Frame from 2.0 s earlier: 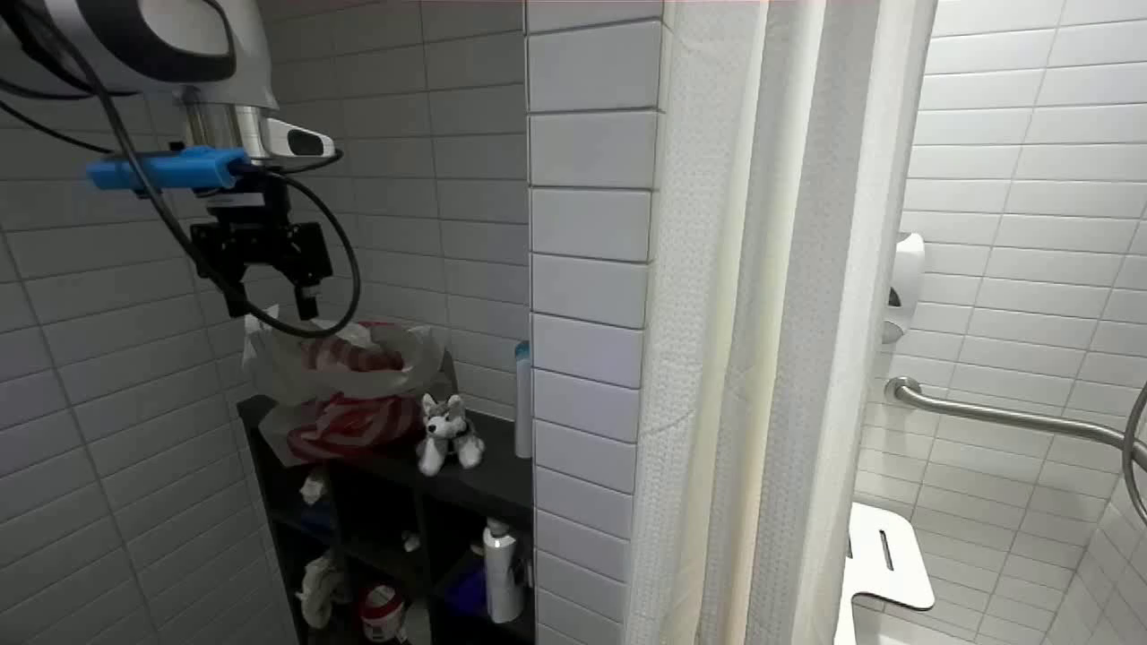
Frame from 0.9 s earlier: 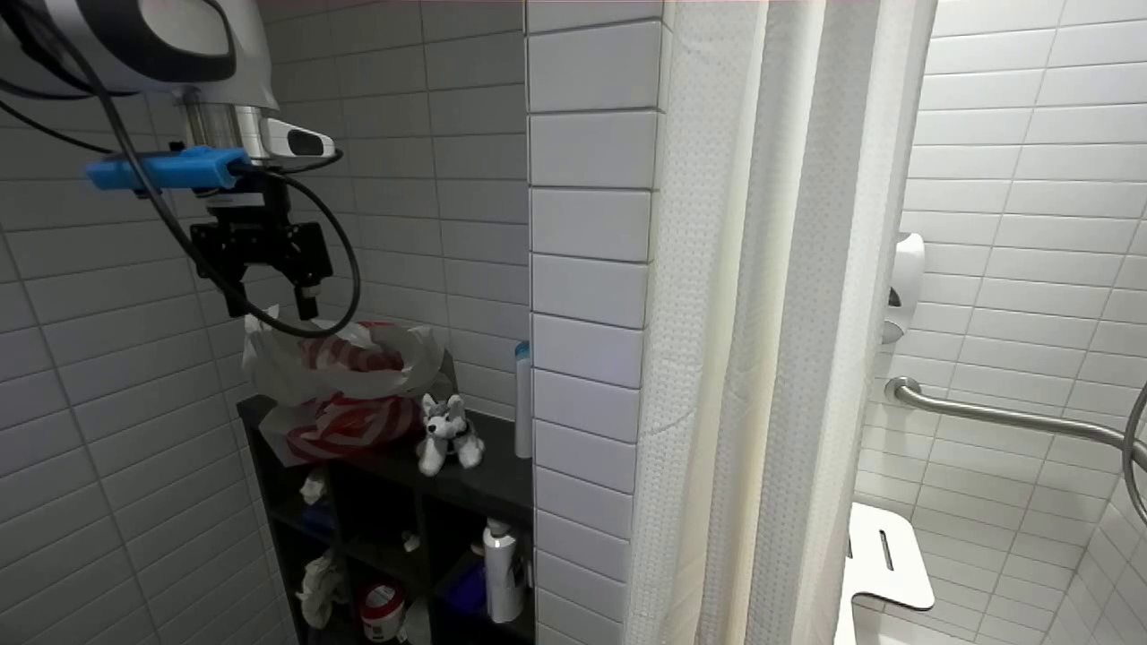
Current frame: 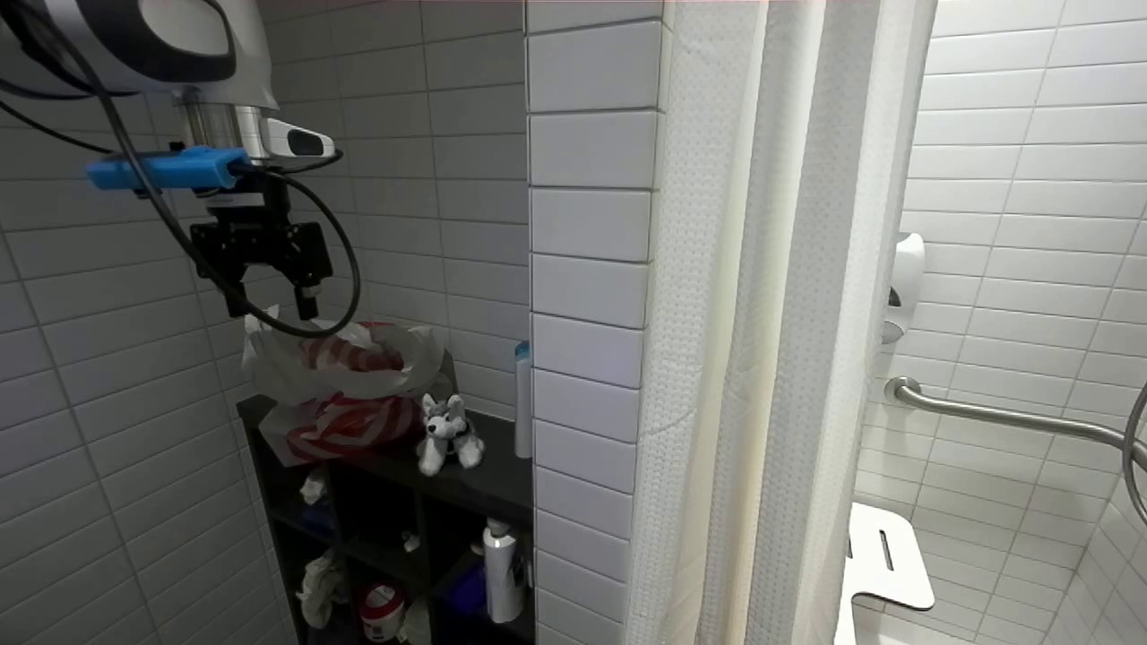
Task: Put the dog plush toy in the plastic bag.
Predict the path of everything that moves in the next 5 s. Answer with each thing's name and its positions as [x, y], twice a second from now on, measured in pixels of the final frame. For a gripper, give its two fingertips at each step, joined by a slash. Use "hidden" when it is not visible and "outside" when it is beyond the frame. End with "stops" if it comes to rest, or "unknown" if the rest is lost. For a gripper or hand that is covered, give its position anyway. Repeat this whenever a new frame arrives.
gripper: [309, 319]/[244, 318] [309, 319]/[244, 318] [314, 318]/[252, 316] [326, 325]/[265, 322] [338, 330]/[280, 325] [364, 341]/[315, 333] [359, 343]/[322, 335] [340, 344]/[315, 336] [379, 349]/[360, 339] [386, 351]/[377, 333] [380, 331]/[380, 310]

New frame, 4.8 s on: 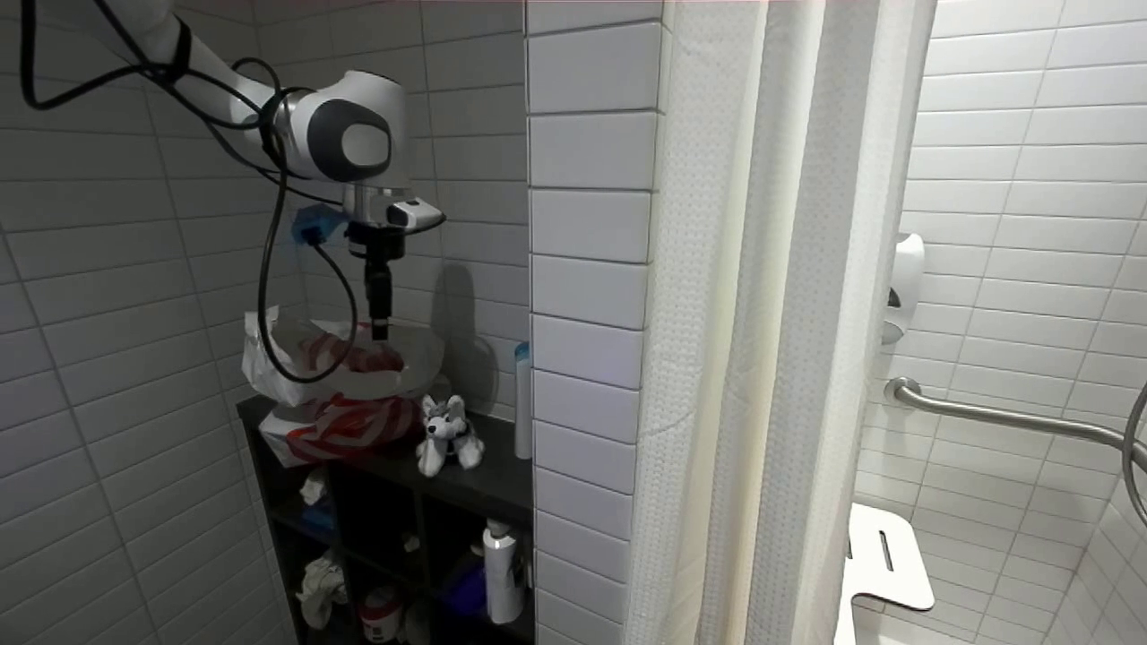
gripper: [380, 340]/[376, 320] [371, 325]/[382, 302] [359, 350]/[385, 331] [387, 353]/[422, 336] [395, 360]/[434, 344] [399, 371]/[441, 357] [400, 391]/[441, 377] [419, 400]/[457, 387] [439, 399]/[475, 386] [427, 408]/[464, 396] [421, 410]/[458, 398]

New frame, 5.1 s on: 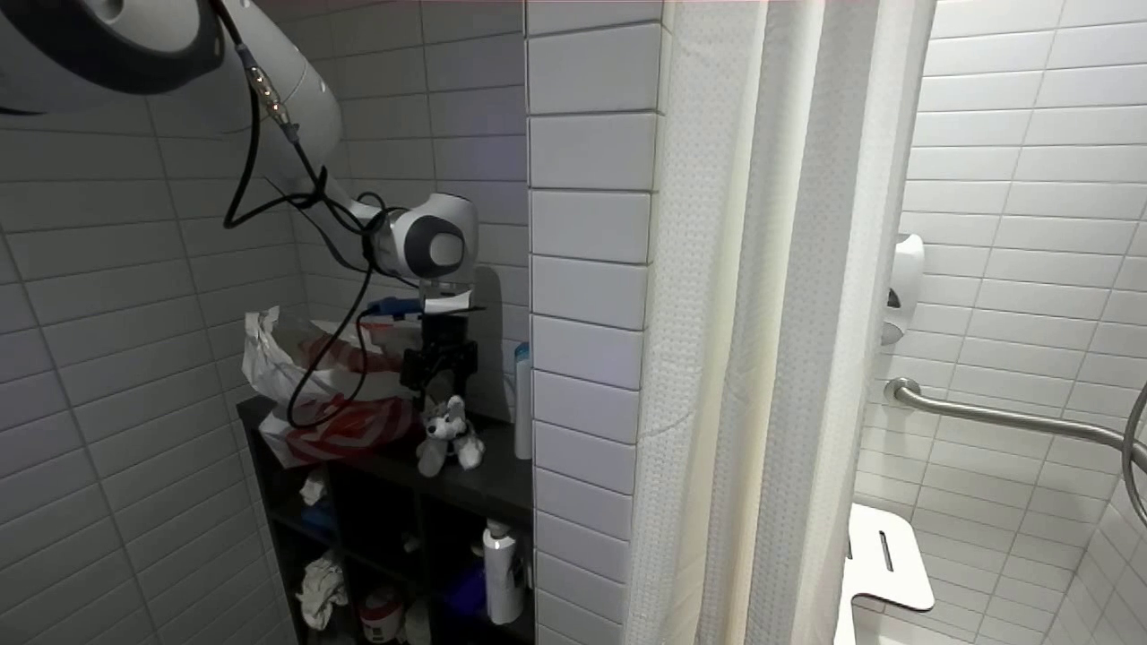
grey and white dog plush toy: [450, 435] [447, 437] [444, 439] [444, 436] [443, 429] [439, 415] [432, 396] [438, 378] [428, 315] [412, 282] [384, 276]
gripper: [420, 411]/[457, 399] [413, 423]/[449, 412] [419, 424]/[438, 418] [428, 417]/[433, 416] [430, 407]/[432, 406] [423, 391]/[425, 390] [413, 373]/[415, 372] [418, 355]/[420, 354] [400, 293]/[403, 291] [384, 262]/[386, 260] [353, 257]/[354, 255]

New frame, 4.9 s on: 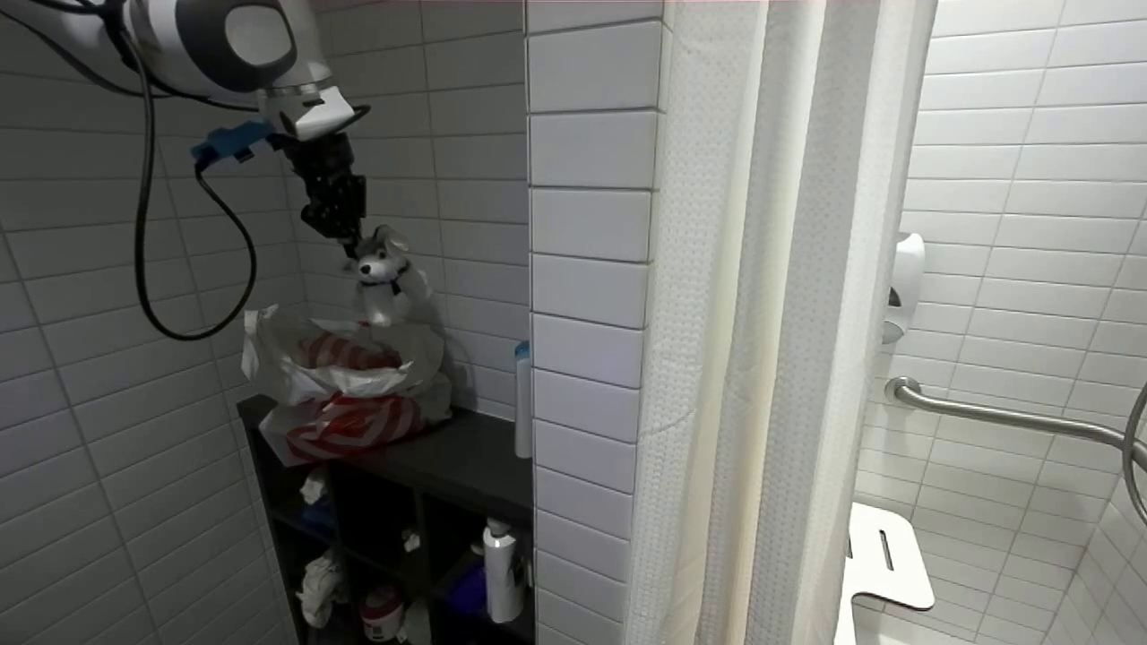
grey and white dog plush toy: [385, 276] [376, 281] [373, 297] [365, 317] [361, 321] [354, 322] [352, 321] [344, 311] [345, 320] [341, 331] [333, 344]
gripper: [356, 258]/[358, 256] [345, 262]/[347, 260] [347, 278]/[349, 277] [340, 302]/[341, 301] [332, 305]/[333, 304] [323, 306]/[323, 305] [325, 310]/[326, 309] [314, 294]/[314, 293] [316, 306]/[317, 306] [314, 317]/[314, 317] [302, 332]/[302, 332]

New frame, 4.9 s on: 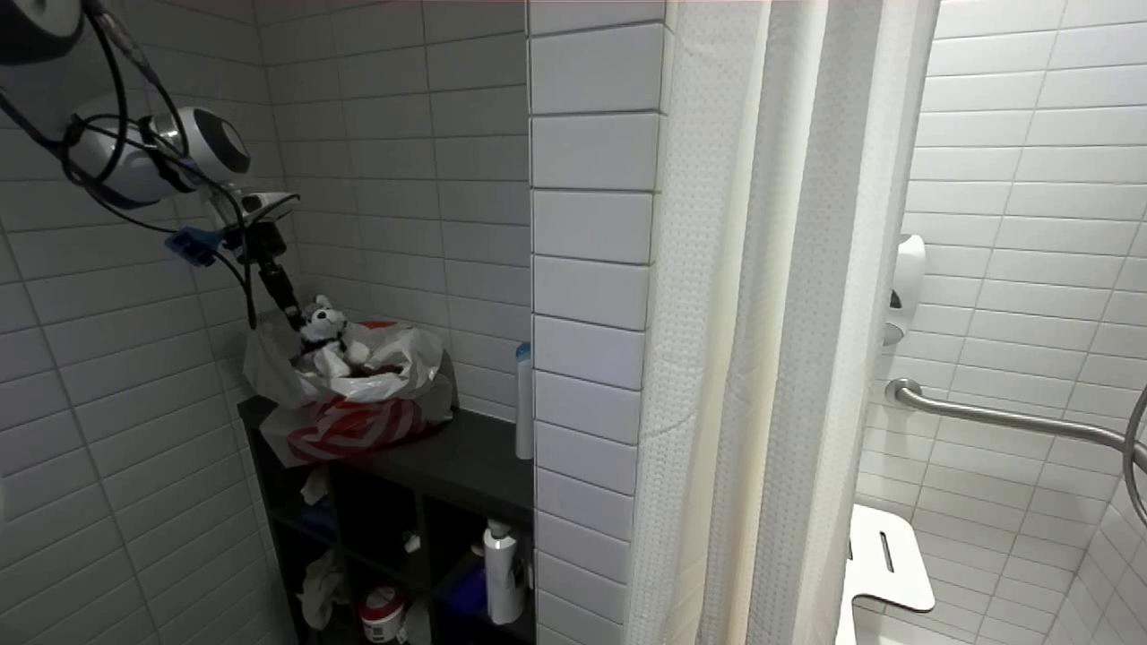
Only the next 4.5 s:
grey and white dog plush toy: [332, 342] [342, 354] [339, 350] [336, 346] [335, 351] [342, 366] [348, 376] stops
gripper: [302, 330]/[302, 330] [312, 342]/[312, 342] [316, 338]/[316, 339] [306, 330]/[306, 330] [303, 324]/[303, 326] [303, 317]/[303, 323] [309, 301]/[307, 308] [304, 267]/[301, 274] [292, 290]/[279, 296] [321, 304]/[300, 308]

